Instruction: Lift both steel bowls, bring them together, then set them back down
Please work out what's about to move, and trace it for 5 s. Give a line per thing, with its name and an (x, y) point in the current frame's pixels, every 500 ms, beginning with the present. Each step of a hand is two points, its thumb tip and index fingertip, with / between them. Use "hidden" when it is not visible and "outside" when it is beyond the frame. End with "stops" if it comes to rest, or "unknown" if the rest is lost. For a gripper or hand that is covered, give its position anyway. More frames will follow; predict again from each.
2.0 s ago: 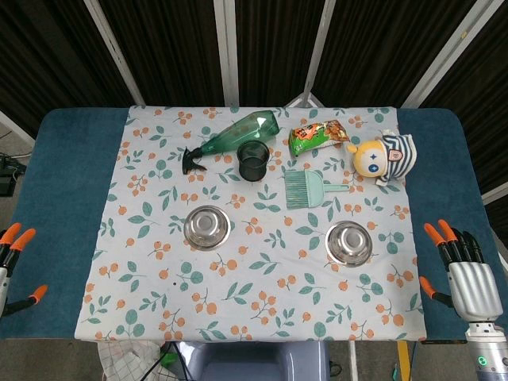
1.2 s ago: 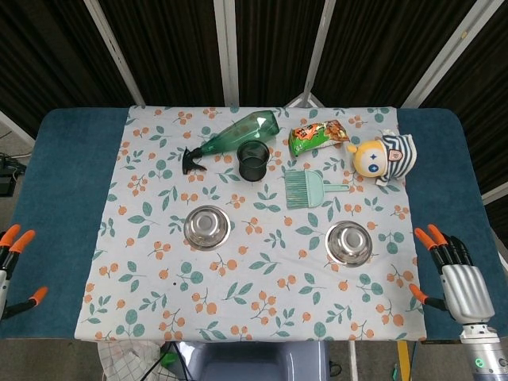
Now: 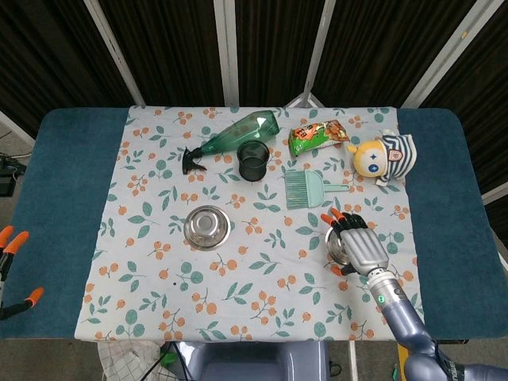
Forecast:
steel bowl: (348, 244) (348, 244) (348, 244) (348, 244) (346, 246) (341, 248) (348, 234) (363, 221) (375, 216) (379, 214) (384, 213)
left robot hand: (42, 289)/(27, 233) (38, 289)/(22, 233) (42, 290)/(28, 234) (44, 289)/(31, 234) (44, 289)/(31, 234) (67, 283)/(63, 232) (106, 266)/(113, 213) (138, 254)/(149, 205) (176, 249)/(190, 203) (201, 251)/(217, 208) (209, 252)/(225, 210)
right robot hand: (333, 268)/(321, 215) (331, 263)/(322, 213) (342, 263)/(335, 214) (343, 264)/(336, 216) (341, 267)/(334, 225) (339, 265)/(331, 225) (344, 254)/(337, 210) (361, 244)/(354, 198) (372, 238)/(367, 192) (376, 237)/(371, 190) (381, 236)/(376, 189)

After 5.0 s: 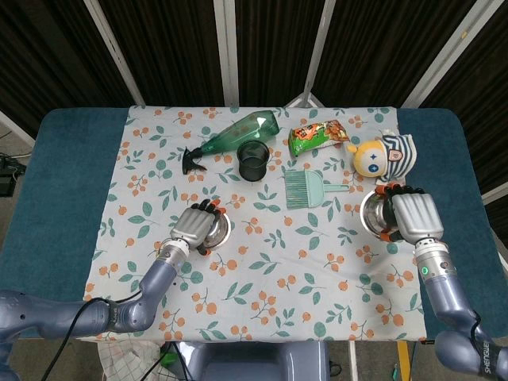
steel bowl: (207, 229) (207, 235) (202, 226) (205, 217) (202, 196) (206, 189) (219, 192) (221, 194) (224, 201) (227, 204) (222, 204)
steel bowl: (384, 213) (385, 213) (383, 213) (370, 203) (341, 189) (304, 193) (275, 197) (263, 202) (251, 204) (246, 207) (255, 204)
left robot hand: (209, 252)/(225, 210) (208, 256)/(221, 216) (204, 247)/(216, 206) (210, 237)/(215, 196) (208, 214)/(203, 170) (212, 209)/(210, 163) (223, 215)/(222, 164) (224, 218)/(224, 166) (228, 224)/(229, 172) (232, 227)/(233, 175) (227, 229)/(227, 176)
right robot hand: (381, 236)/(376, 189) (382, 235)/(378, 188) (379, 235)/(375, 187) (364, 226)/(362, 178) (333, 213)/(333, 162) (299, 214)/(298, 162) (273, 218)/(267, 165) (261, 222)/(255, 171) (249, 224)/(245, 174) (241, 230)/(238, 179) (251, 224)/(248, 175)

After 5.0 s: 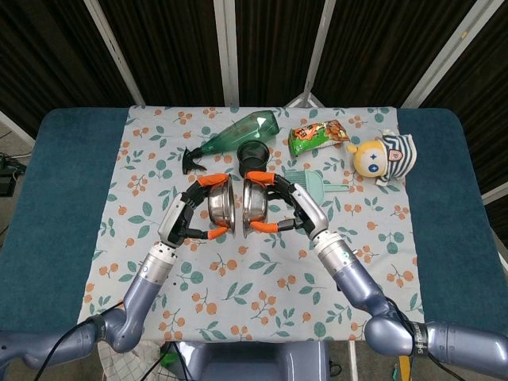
steel bowl: (222, 204) (229, 207) (220, 201) (224, 204) (225, 204) (202, 194) (164, 206) (169, 220) (188, 227) (191, 230) (191, 230)
steel bowl: (255, 204) (249, 211) (259, 204) (255, 210) (257, 209) (287, 192) (317, 202) (320, 215) (321, 219) (316, 218) (316, 218)
left robot hand: (227, 229)/(227, 176) (234, 231)/(236, 179) (226, 226)/(226, 173) (230, 228)/(231, 176) (230, 229)/(231, 177) (208, 219)/(204, 167) (174, 224)/(167, 182) (179, 233)/(171, 197) (197, 237)/(192, 204) (202, 237)/(200, 194) (153, 241)/(152, 191)
right robot hand: (251, 224)/(248, 175) (245, 234)/(240, 184) (254, 226)/(251, 177) (251, 232)/(246, 182) (253, 231)/(248, 181) (283, 214)/(280, 163) (317, 225)/(305, 179) (322, 235)/(306, 195) (325, 237)/(306, 198) (329, 231)/(315, 183) (355, 219)/(352, 161)

